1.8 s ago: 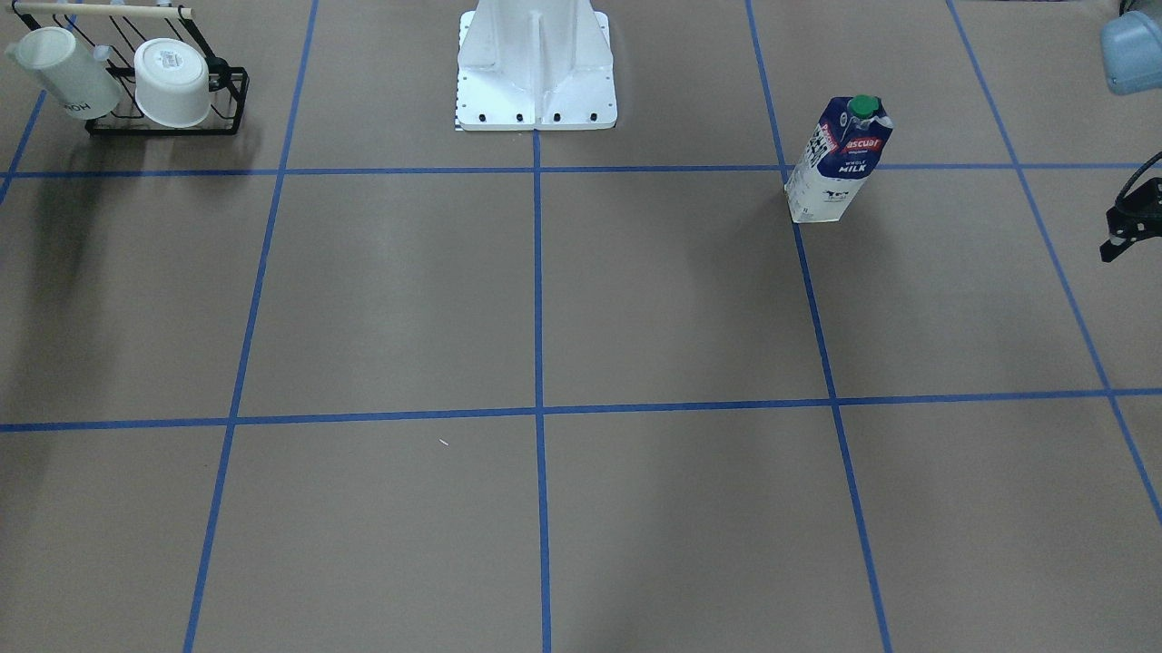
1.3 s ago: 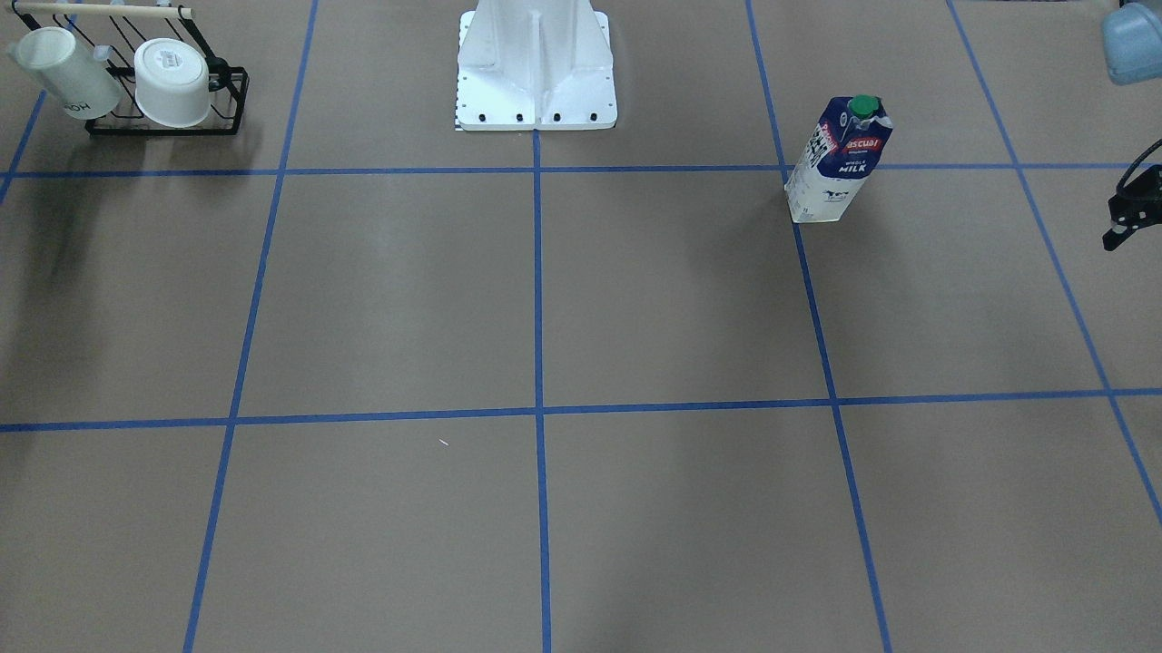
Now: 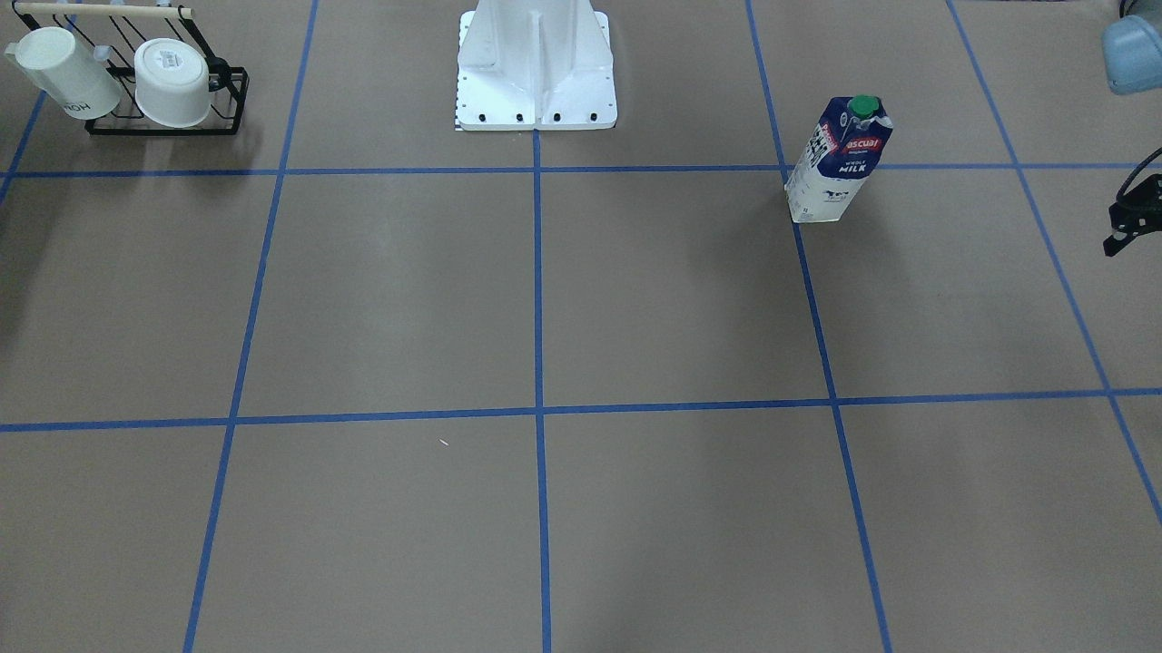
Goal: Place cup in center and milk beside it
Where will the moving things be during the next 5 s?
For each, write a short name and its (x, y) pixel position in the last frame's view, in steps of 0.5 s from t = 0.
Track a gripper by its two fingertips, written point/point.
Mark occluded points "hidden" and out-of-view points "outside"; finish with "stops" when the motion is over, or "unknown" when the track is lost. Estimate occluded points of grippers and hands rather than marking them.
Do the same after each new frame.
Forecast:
white mug with dark interior: hidden hidden hidden hidden hidden (116, 328) (394, 336) (482, 339) (506, 341) (525, 343) (525, 343)
robot's left gripper: outside/(1091, 253) outside/(1091, 252) outside/(1091, 250) outside/(1091, 250) outside/(1090, 250) outside/(1090, 250) outside/(1090, 253) outside/(1089, 256) (1108, 253)/(1036, 247) (957, 187)/(895, 184) (884, 131)/(824, 131)
robot's right gripper: outside outside outside outside outside (56, 334)/(52, 335) (377, 336)/(374, 336) (489, 341)/(485, 340) (508, 344)/(477, 338) (441, 350)/(375, 335) (393, 356)/(326, 341)

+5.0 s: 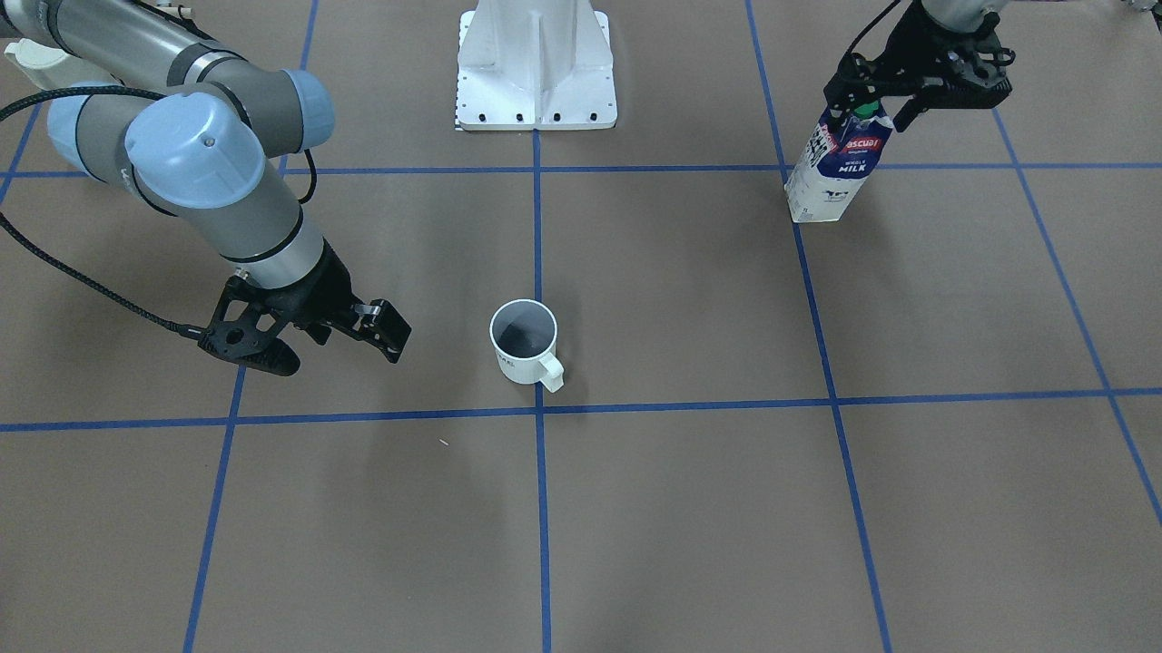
blue and white milk carton: (837, 160) (837, 160) (837, 160) (836, 159) (833, 158) (822, 167) (771, 216) (664, 310) (614, 344) (579, 366) (579, 366)
robot's left gripper: (883, 135)/(823, 134) (886, 123)/(825, 124) (879, 135)/(818, 137) (873, 148)/(814, 151) (866, 150)/(821, 153) (853, 141)/(821, 143) (797, 186)/(764, 189) (689, 266)/(657, 270) (616, 317)/(580, 323) (635, 309)/(558, 318) (785, 246)/(708, 251)
robot's right gripper: (393, 356)/(327, 341) (384, 358)/(318, 342) (380, 359)/(315, 342) (378, 359)/(313, 342) (379, 359)/(314, 342) (380, 358)/(314, 342) (344, 351)/(279, 334) (224, 326)/(155, 314) (193, 315)/(123, 303) (192, 315)/(122, 303) (182, 317)/(111, 305)

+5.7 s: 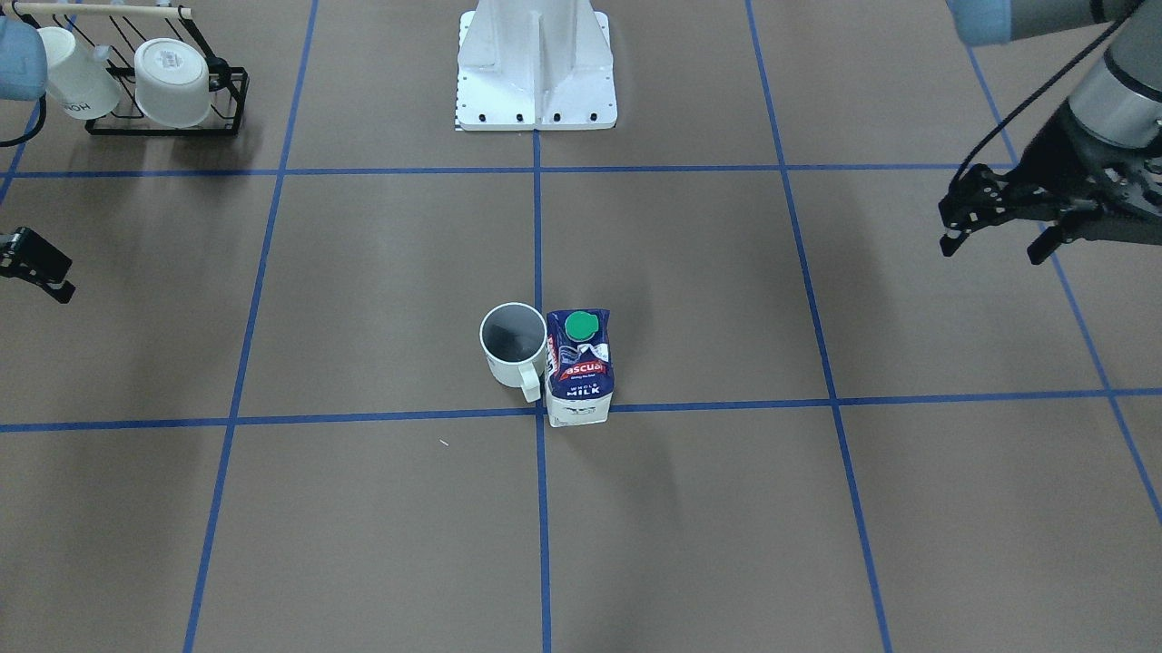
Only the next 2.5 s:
robot's left gripper: (1012, 258)/(933, 250) (1146, 295)/(1064, 280) outside/(1104, 279) outside/(1119, 268) outside/(1093, 251) (1152, 254)/(1085, 242)
robot's right gripper: (66, 298)/outside outside outside stops

